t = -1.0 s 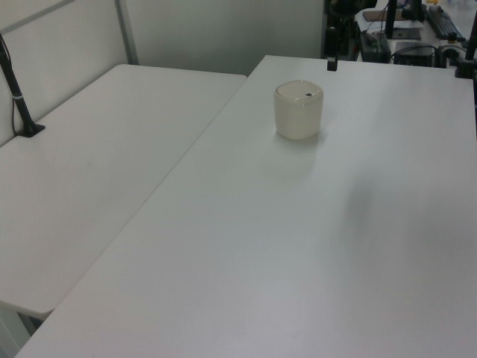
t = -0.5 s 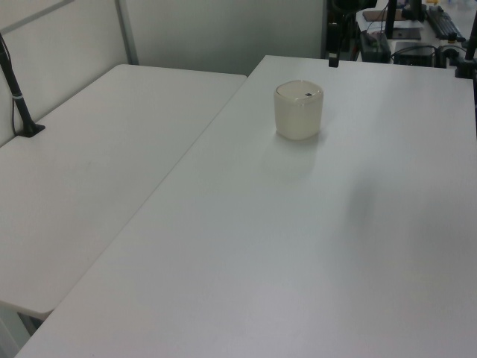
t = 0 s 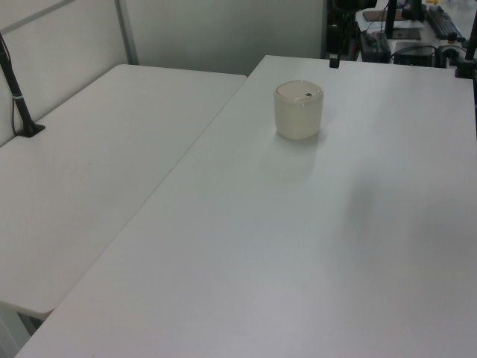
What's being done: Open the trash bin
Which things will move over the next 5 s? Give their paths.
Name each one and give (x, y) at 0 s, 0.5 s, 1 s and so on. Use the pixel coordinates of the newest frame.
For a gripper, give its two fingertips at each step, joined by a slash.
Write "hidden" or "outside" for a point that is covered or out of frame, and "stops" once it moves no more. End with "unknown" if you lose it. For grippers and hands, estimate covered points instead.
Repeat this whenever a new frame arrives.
small cream trash bin with lid: (298, 110) (298, 110) (298, 110) (298, 110) (298, 110) (298, 110) (298, 110) (298, 109) (297, 106) (296, 101) (296, 100)
gripper: (343, 55)/(335, 67) (339, 65)/(339, 65) (329, 68)/(329, 68) (313, 72)/(313, 72) (304, 84)/(304, 84) (307, 93)/(307, 93) (306, 94)/(306, 94) (306, 94)/(306, 94) (306, 78)/(305, 78) (320, 79)/(320, 79) (335, 74)/(335, 74)

